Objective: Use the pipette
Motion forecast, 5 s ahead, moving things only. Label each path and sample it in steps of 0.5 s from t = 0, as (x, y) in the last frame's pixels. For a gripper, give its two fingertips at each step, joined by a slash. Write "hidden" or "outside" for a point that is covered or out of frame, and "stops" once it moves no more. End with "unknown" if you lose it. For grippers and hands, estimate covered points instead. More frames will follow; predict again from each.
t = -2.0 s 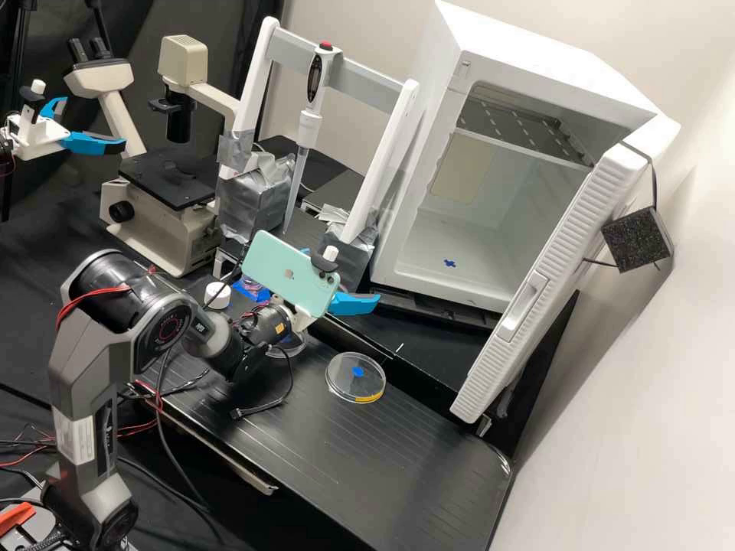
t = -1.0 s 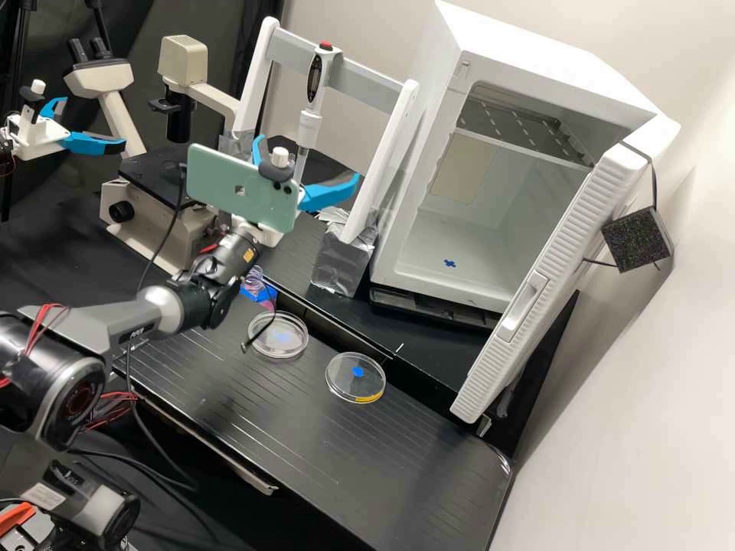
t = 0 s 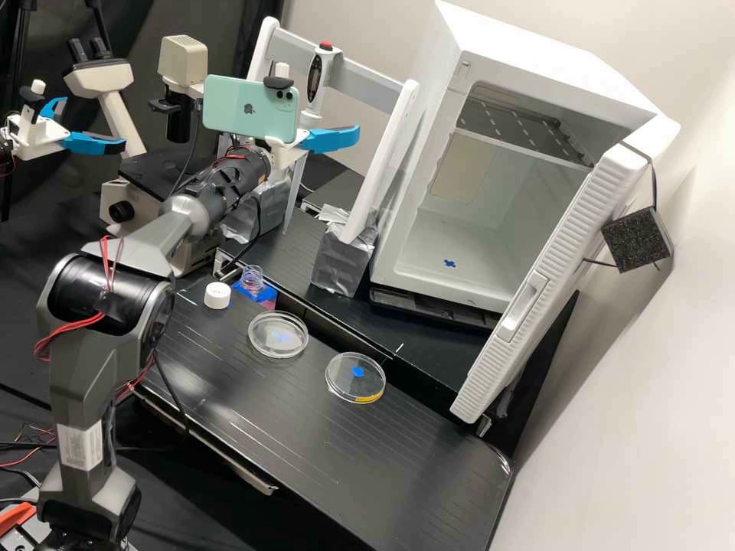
white pipette with red button: (309, 126) (309, 126) (310, 127) (311, 128) (311, 129) (304, 124) (302, 119) (308, 113) (313, 122) (321, 141) (305, 160)
robot's right gripper: (326, 121)/(310, 117) (332, 119)/(316, 115) (333, 122)/(317, 118) (331, 122)/(315, 118) (328, 122)/(312, 118) (319, 116)/(303, 113) (317, 112)/(301, 106) (325, 102)/(309, 95) (336, 103)/(319, 95) (342, 129)/(325, 119) (318, 158)/(301, 147)

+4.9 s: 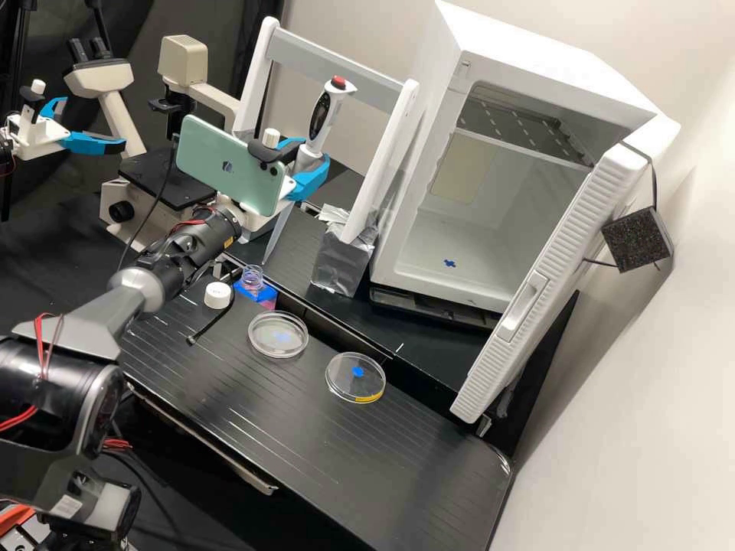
white pipette with red button: (308, 161) (292, 155) (289, 166) (282, 180) (268, 195) (268, 194) (270, 189) (273, 184) (263, 162) (287, 203) (294, 213)
robot's right gripper: (323, 158)/(306, 148) (306, 152)/(289, 142) (300, 163)/(284, 153) (298, 176)/(282, 167) (279, 190)/(263, 181) (270, 210)/(254, 202) (277, 220)/(262, 211) (285, 180)/(269, 170) (276, 153)/(257, 146) (298, 199)/(278, 191) (314, 217)/(294, 208)

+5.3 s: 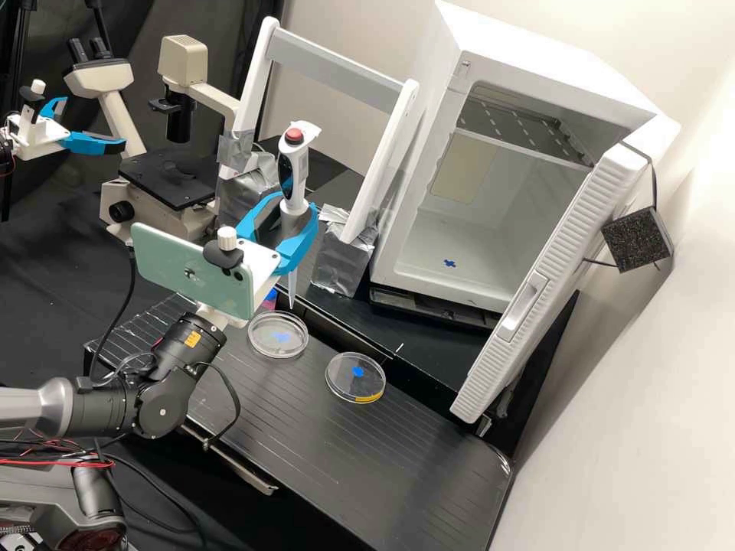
white pipette with red button: (294, 212) (270, 151) (286, 111) (306, 89) (293, 101) (282, 106) (298, 107) (309, 111) (311, 116) (310, 120) (311, 125)
robot's right gripper: (311, 215)/(291, 206) (285, 155)/(263, 150) (306, 89)/(286, 85) (327, 81)/(308, 76) (290, 101)/(272, 96) (290, 95)/(271, 90) (322, 74)/(303, 68) (326, 95)/(308, 88) (328, 105)/(310, 99) (330, 108)/(312, 101) (329, 116)/(311, 110)

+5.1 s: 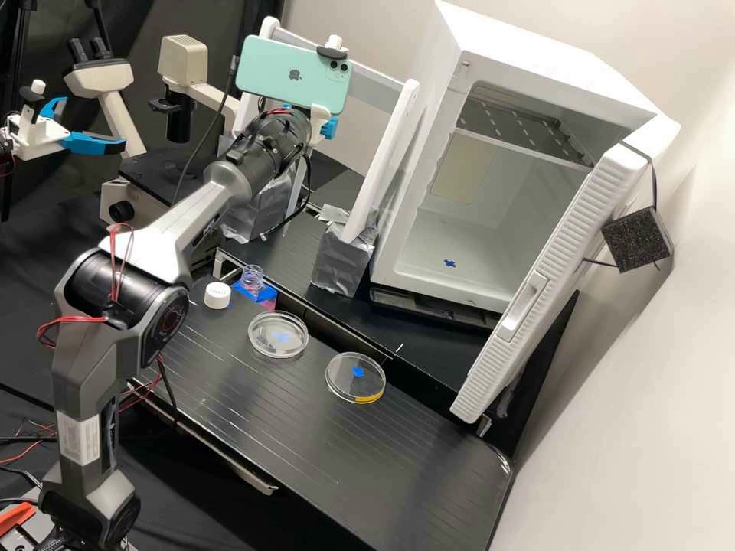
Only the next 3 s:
robot's right gripper: (330, 117)/(312, 111) (360, 133)/(277, 103) (368, 128)/(285, 96) (384, 151)/(295, 100) (351, 252)/(271, 199) (356, 326)/(296, 253) (382, 246)/(307, 170)

